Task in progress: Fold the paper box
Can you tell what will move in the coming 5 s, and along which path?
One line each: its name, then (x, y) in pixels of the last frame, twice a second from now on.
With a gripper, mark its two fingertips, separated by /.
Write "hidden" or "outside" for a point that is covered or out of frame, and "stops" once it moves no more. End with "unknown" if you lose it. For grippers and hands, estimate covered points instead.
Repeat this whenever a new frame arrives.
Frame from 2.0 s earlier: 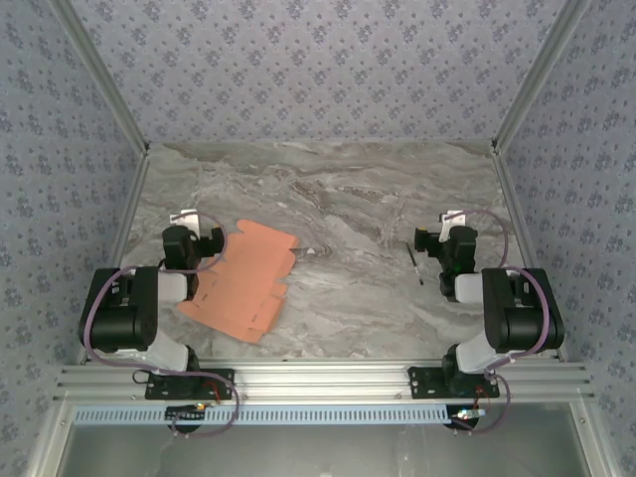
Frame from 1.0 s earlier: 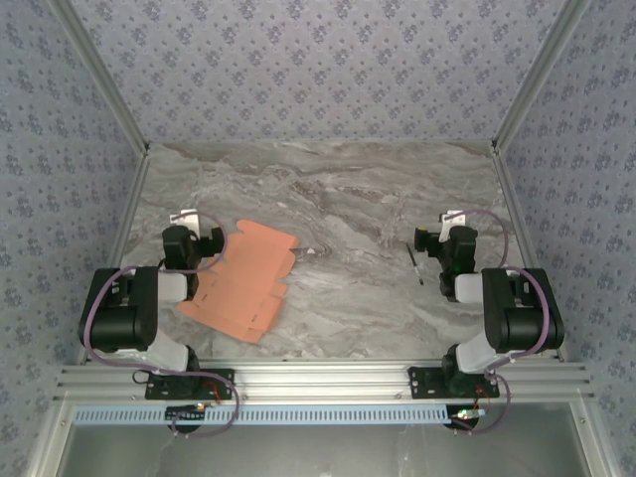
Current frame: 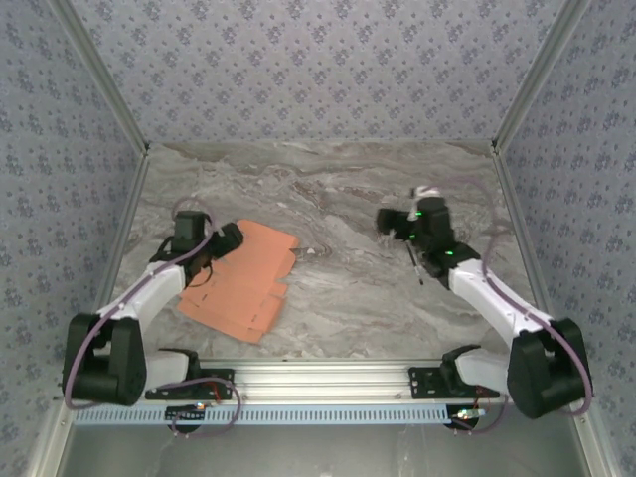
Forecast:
orange cardboard box blank: (240, 282) (244, 280) (277, 251) (282, 248) stops
robot's left gripper: (206, 250)/(234, 234) (248, 259)/(273, 250) (292, 229)/(315, 221) (274, 244)/(296, 240) (268, 284)/(288, 287) (274, 288)/(294, 294) (277, 284)/(296, 290) stops
robot's right gripper: (385, 212)/(417, 216) (337, 242)/(367, 238) (352, 236)/(378, 237) (347, 241)/(366, 243) (333, 240)/(348, 243) (334, 240)/(344, 243) (332, 234)/(341, 237) (330, 221)/(340, 226) (335, 213)/(347, 219) (328, 214)/(334, 217) (328, 215)/(330, 216)

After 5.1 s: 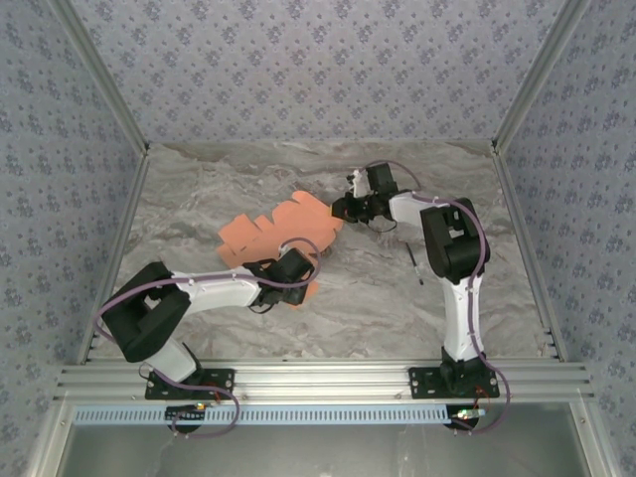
orange cardboard box blank: (282, 245) (307, 234) (316, 228) (311, 234) (308, 239) (306, 243) (303, 247) (301, 251) stops
robot's left gripper: (277, 282)/(298, 288) (267, 246)/(291, 251) (238, 191)/(263, 194) (273, 177)/(290, 193) (289, 191)/(296, 202) (292, 200)/(293, 202) (292, 200)/(292, 201) (291, 197)/(292, 197) (292, 196)/(292, 196) (293, 207)/(293, 207) (295, 209)/(295, 209)
robot's right gripper: (330, 213)/(331, 214) (345, 193)/(345, 193) (358, 190)/(358, 189) (354, 195)/(355, 195) (353, 198)/(353, 198) (352, 198)/(352, 198) (349, 201)/(349, 201) (343, 199)/(344, 198) (345, 199)/(347, 195) (343, 215)/(349, 200) (339, 213)/(343, 202)

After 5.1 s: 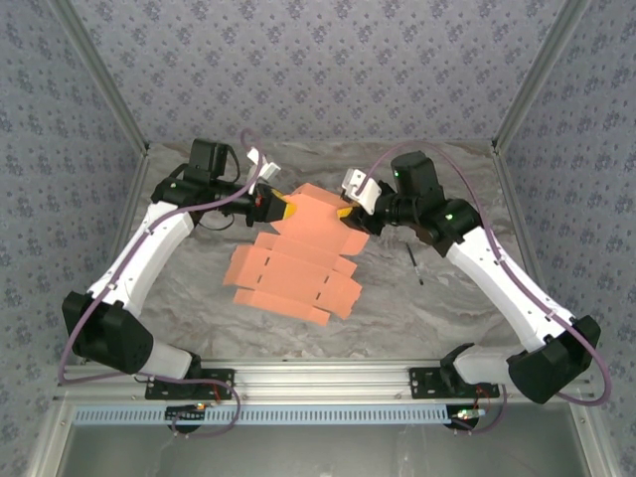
orange cardboard box blank: (302, 253) (304, 247) (307, 240) (307, 241) (306, 248) (311, 250) (318, 249) (323, 245) stops
robot's left gripper: (295, 209)/(295, 209) (296, 209)/(296, 209) (293, 211)/(297, 220) (295, 216)/(295, 217) (298, 214)/(298, 214) (297, 210)/(299, 212) (281, 201)/(290, 204) (284, 229)/(296, 232) (313, 254)/(321, 257) (321, 248)/(328, 250) (328, 245)/(335, 246)
robot's right gripper: (340, 212)/(344, 201) (343, 208)/(343, 208) (351, 210)/(351, 210) (354, 207)/(354, 206) (350, 200)/(350, 199) (353, 201)/(353, 200) (357, 220)/(357, 220) (361, 214)/(361, 214) (364, 215)/(364, 215) stops

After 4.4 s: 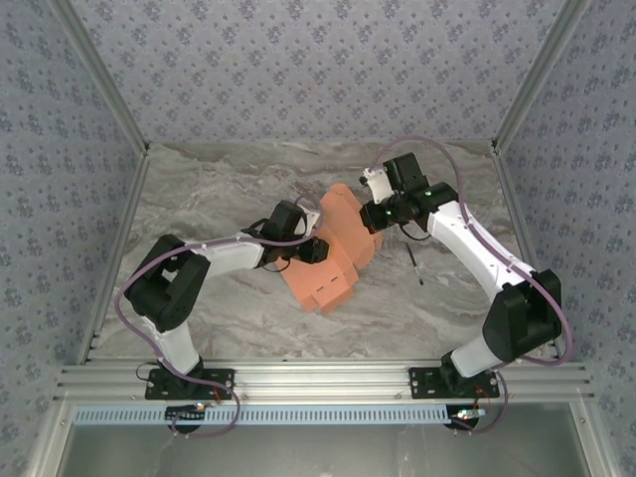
orange cardboard box blank: (325, 247) (325, 248) (325, 249) (326, 249) (324, 250) (326, 250) (329, 249) (330, 253) (331, 259) (331, 262) (327, 258)
robot's left gripper: (320, 249)/(327, 251) (327, 243)/(335, 245) (330, 248)/(337, 249) (332, 245)/(338, 246) (333, 243)/(339, 243) (331, 243)/(338, 243) (323, 244)/(331, 244) (310, 247)/(318, 247) (290, 244)/(299, 245) (281, 225)/(294, 228) (287, 219)/(300, 226)
robot's right gripper: (364, 217)/(364, 217) (363, 219)/(363, 219) (363, 224)/(363, 224) (362, 226)/(363, 226) (348, 230)/(348, 230) (342, 231)/(343, 231) (355, 222)/(355, 222) (353, 221)/(353, 221) (351, 220)/(351, 220) (350, 228)/(351, 228) (356, 220)/(356, 220)

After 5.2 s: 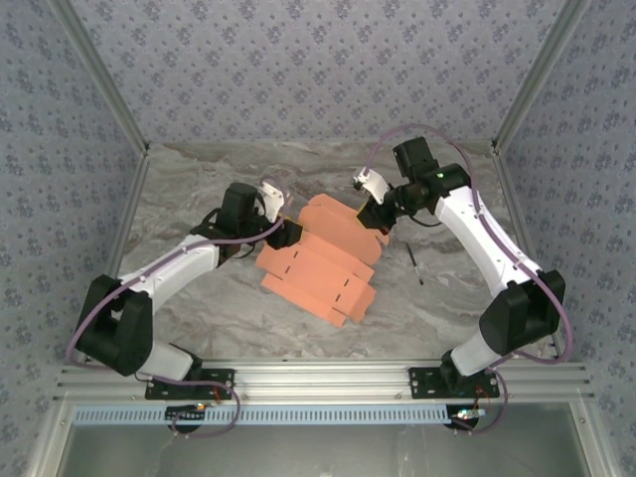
orange cardboard box blank: (325, 257) (326, 258) (327, 257) (326, 256) (317, 238) (301, 192) (291, 155) (285, 152) (277, 150) (306, 156) (318, 191)
robot's left gripper: (290, 221)/(302, 228) (295, 229)/(302, 234) (300, 232)/(301, 233) (300, 234)/(300, 234) (294, 219)/(294, 219) (265, 178)/(265, 178) (253, 164)/(253, 164) (249, 164)/(249, 164) (244, 173)/(244, 173) (231, 201)/(250, 194) (255, 151)/(277, 168)
robot's right gripper: (357, 219)/(357, 219) (357, 220)/(357, 220) (357, 218)/(358, 218) (358, 216)/(358, 215) (351, 215)/(364, 202) (373, 192)/(398, 178) (327, 208)/(347, 216) (309, 194)/(318, 208) (316, 189)/(317, 191) (360, 174)/(360, 174) (355, 191)/(355, 190)

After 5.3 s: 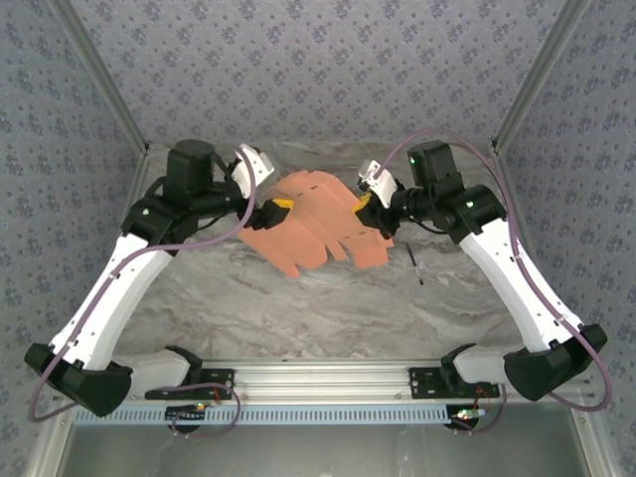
orange cardboard box blank: (315, 222) (310, 236) (314, 243) (315, 247) (317, 250) (316, 254) (313, 259) (311, 264) (322, 266) stops
robot's left gripper: (273, 175)/(291, 202) (295, 201)/(296, 204) (296, 209)/(296, 209) (295, 208)/(296, 208) (298, 205)/(298, 206) (301, 206)/(302, 206) (296, 217)/(301, 219) (287, 220)/(298, 224) (277, 215)/(292, 219) (279, 225)/(295, 230) (294, 233)/(300, 235)
robot's right gripper: (353, 212)/(353, 211) (351, 219)/(351, 217) (354, 211)/(358, 201) (353, 205)/(354, 204) (350, 204)/(350, 204) (352, 204)/(353, 203) (356, 221)/(356, 221) (352, 239)/(352, 239) (353, 234)/(353, 233) stops

